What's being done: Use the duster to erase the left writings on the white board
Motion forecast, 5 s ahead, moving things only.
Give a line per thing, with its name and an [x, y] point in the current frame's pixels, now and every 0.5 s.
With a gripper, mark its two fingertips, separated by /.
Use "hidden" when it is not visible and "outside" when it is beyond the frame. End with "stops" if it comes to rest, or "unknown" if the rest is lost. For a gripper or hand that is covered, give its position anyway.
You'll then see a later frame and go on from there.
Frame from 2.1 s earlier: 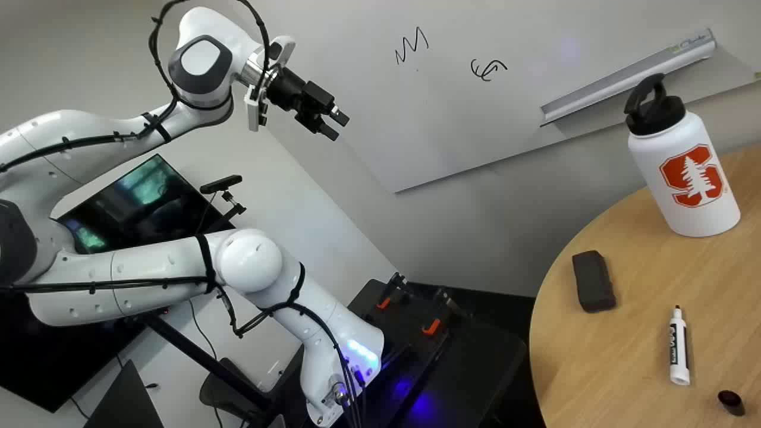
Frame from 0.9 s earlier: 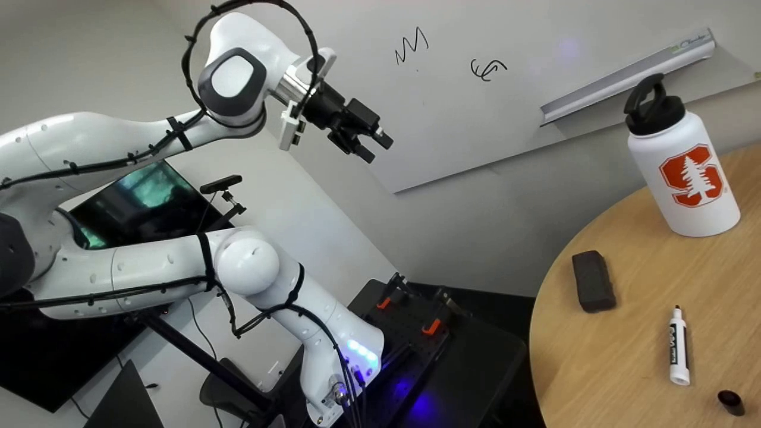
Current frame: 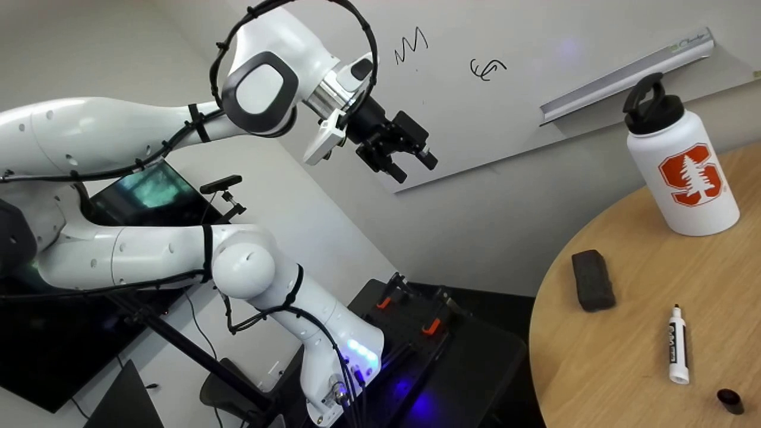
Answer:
gripper: [435, 165]/[407, 179] [492, 197]/[454, 213] [541, 246]/[495, 259] [546, 245]/[500, 259] [567, 241]/[522, 257] [608, 263]/[558, 280] [620, 269]/[570, 284] [617, 271]/[565, 281] [613, 267]/[564, 277] stops

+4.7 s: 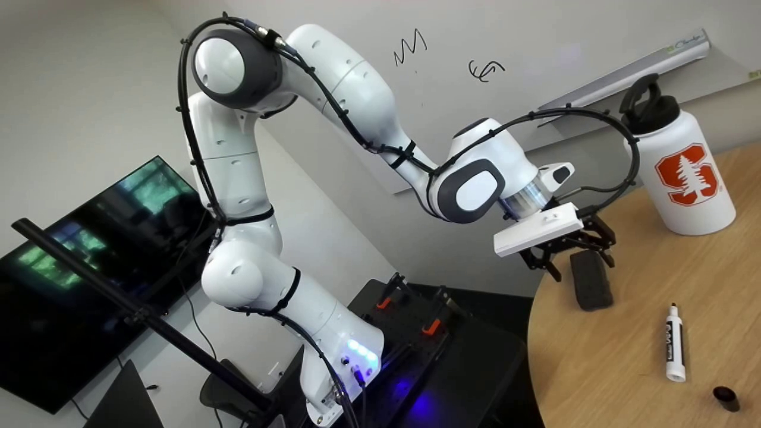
black whiteboard duster: [592, 281] [592, 281] [590, 281] [589, 281] [574, 258] [549, 219] [511, 163] [490, 127] [472, 94] [451, 69] [434, 56]
gripper: [610, 263]/[562, 278] [607, 267]/[560, 281] [606, 274]/[565, 285] [603, 281]/[576, 287] [597, 270]/[571, 278] [563, 213]/[541, 227] [520, 153]/[506, 171] [510, 132]/[498, 151] [491, 96]/[482, 116] [446, 48]/[443, 70] [446, 50]/[443, 72]

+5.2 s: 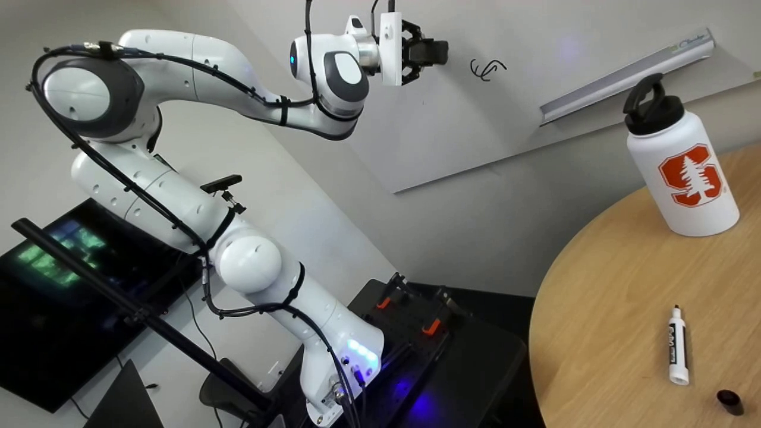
black whiteboard duster: [428, 52] [422, 48] [416, 43] [415, 43] [415, 41] [410, 38] [393, 24] [387, 19] [393, 23] [408, 37] [426, 53]
gripper: [430, 42]/[430, 63] [414, 33]/[416, 53] [414, 33]/[416, 53] [414, 33]/[416, 53] [414, 33]/[416, 53] [410, 26]/[413, 47] [385, 13]/[389, 32] [383, 11]/[389, 29] [387, 15]/[394, 33] [403, 29]/[408, 47] [425, 47]/[430, 64]

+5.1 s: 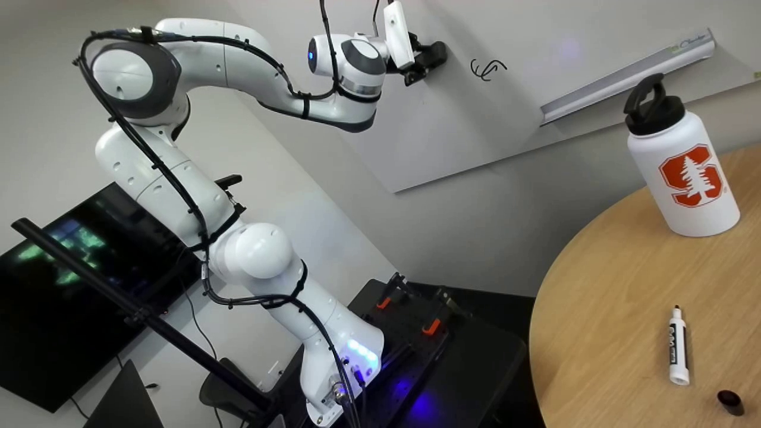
black whiteboard duster: [430, 57] [390, 54] [359, 51] [375, 52] [419, 75] [437, 88] [462, 106] [481, 117] [493, 138] [499, 178] [506, 218]
gripper: [426, 50]/[430, 67] [387, 47]/[393, 63] [356, 44]/[362, 59] [370, 46]/[377, 61] [418, 66]/[423, 82] [436, 78]/[440, 96] [455, 101]/[455, 120] [492, 108]/[487, 130] [502, 129]/[496, 151] [501, 203]/[489, 222] [517, 224]/[502, 241]

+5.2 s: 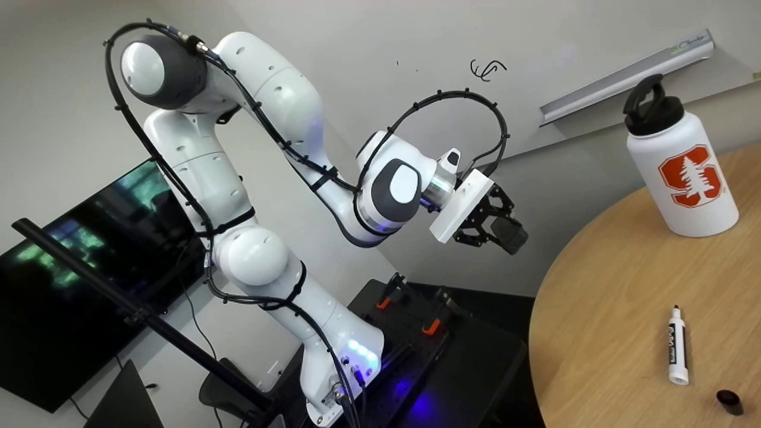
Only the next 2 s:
black whiteboard duster: [509, 234] [525, 243] [560, 266] [587, 283] [591, 284]
gripper: [517, 224]/[502, 241] [532, 231]/[516, 248] [573, 264]/[552, 279] [597, 272]/[570, 290] [577, 248]/[541, 276]

